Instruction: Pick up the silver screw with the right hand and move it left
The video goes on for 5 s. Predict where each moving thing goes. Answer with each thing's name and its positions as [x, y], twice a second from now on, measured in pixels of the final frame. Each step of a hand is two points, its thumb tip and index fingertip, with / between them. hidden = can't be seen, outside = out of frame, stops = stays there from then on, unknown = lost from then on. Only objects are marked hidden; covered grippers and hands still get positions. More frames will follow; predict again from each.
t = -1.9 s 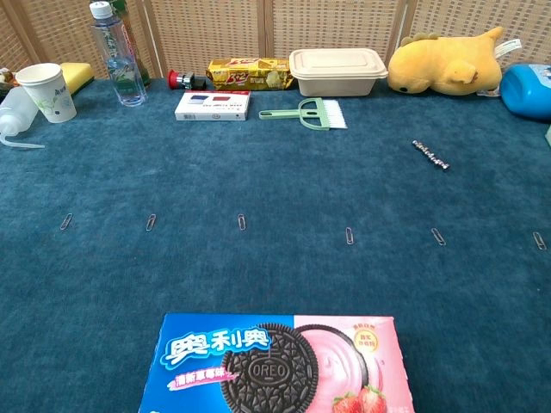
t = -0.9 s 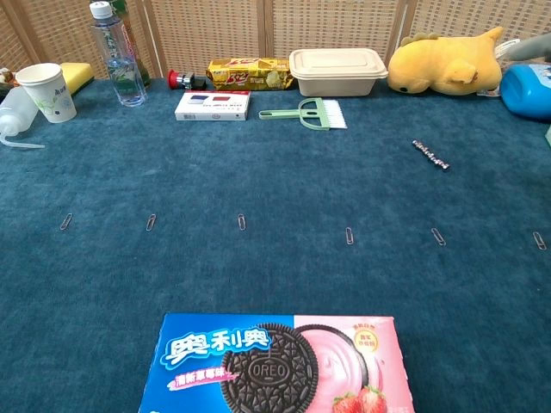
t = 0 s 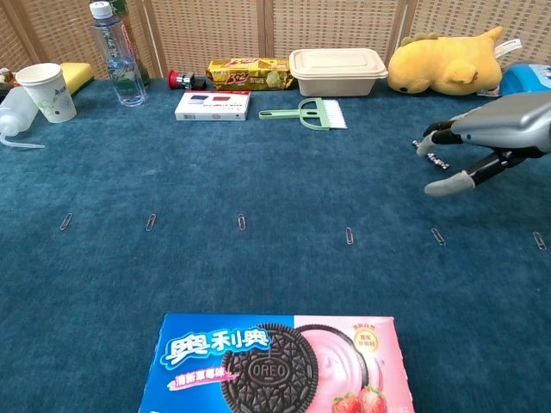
silver screw-like beaded rod: [430, 155] [430, 155] [430, 155] [437, 153] [444, 151] [444, 151] [444, 151] [443, 153] [439, 162] [439, 168] [439, 169]
right robot hand: [425, 190]/[418, 154] [426, 190]/[434, 163] [424, 191]/[435, 165] [433, 187]/[448, 163] [450, 177]/[470, 157] [426, 155]/[449, 139] [423, 152]/[449, 139] [421, 160]/[446, 147] [410, 174]/[435, 161] [406, 165]/[430, 152] [383, 102]/[388, 86]

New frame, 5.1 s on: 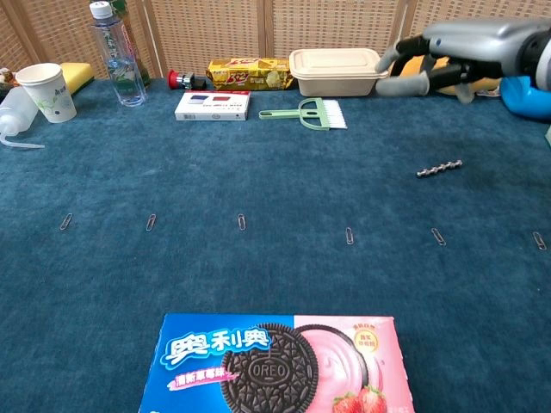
right robot hand: [377, 87]/[378, 71] [400, 93]/[407, 84] [432, 133]/[401, 109] [427, 146]/[421, 142] [427, 157]/[420, 152] [431, 161]/[423, 155] [439, 165]/[431, 159] [444, 169]/[431, 162] [437, 168]/[431, 164] [431, 171]/[430, 167] [427, 172]/[424, 169]

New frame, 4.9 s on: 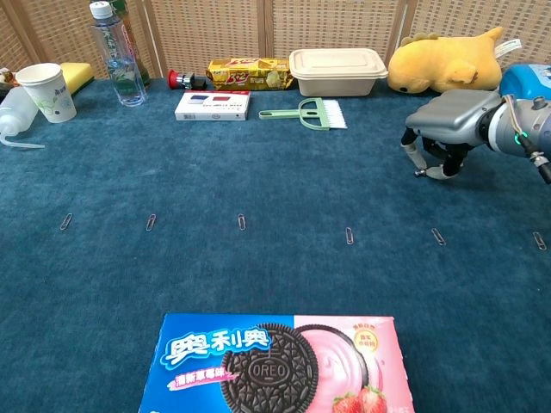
silver screw-like beaded rod: [437, 168] [441, 168] [442, 168] [440, 166] [449, 163] [482, 194] [519, 208] [519, 215] [488, 206] [407, 192] [352, 204]
metal paper clip: [539, 241] [539, 241] [539, 241] [539, 241] [539, 241] [539, 241] [538, 241] [536, 239] [502, 227] [420, 216] [368, 227]
right robot hand: [426, 172]/[424, 169] [429, 174]/[427, 169] [431, 175]/[428, 170] [428, 171]/[425, 165] [436, 163]/[432, 158] [470, 190]/[466, 185] [508, 204]/[504, 198] [507, 210]/[503, 205] [477, 201]/[472, 195] [396, 186]/[391, 180] [341, 199]/[337, 194]

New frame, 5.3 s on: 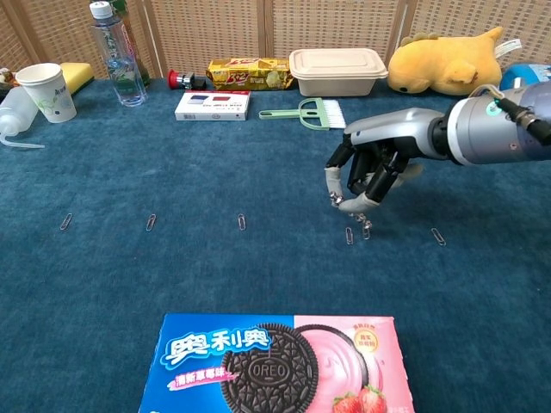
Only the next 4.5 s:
silver screw-like beaded rod: [350, 211] [358, 218] [349, 222] [339, 222] [348, 187] [371, 136] [371, 127] [345, 153] stops
metal paper clip: [366, 231] [375, 235] [367, 238] [357, 240] [364, 208] [382, 159] [386, 143] [367, 158] stops
metal paper clip: [350, 236] [350, 236] [350, 236] [351, 236] [359, 203] [378, 154] [382, 140] [363, 159] stops
right robot hand: [339, 206]/[336, 201] [345, 215]/[341, 210] [335, 220]/[332, 215] [326, 220]/[323, 215] [337, 182]/[334, 176] [361, 127]/[359, 121] [378, 105]/[371, 92] [385, 101]/[370, 68] [458, 90]/[445, 45] [549, 103]/[536, 59]

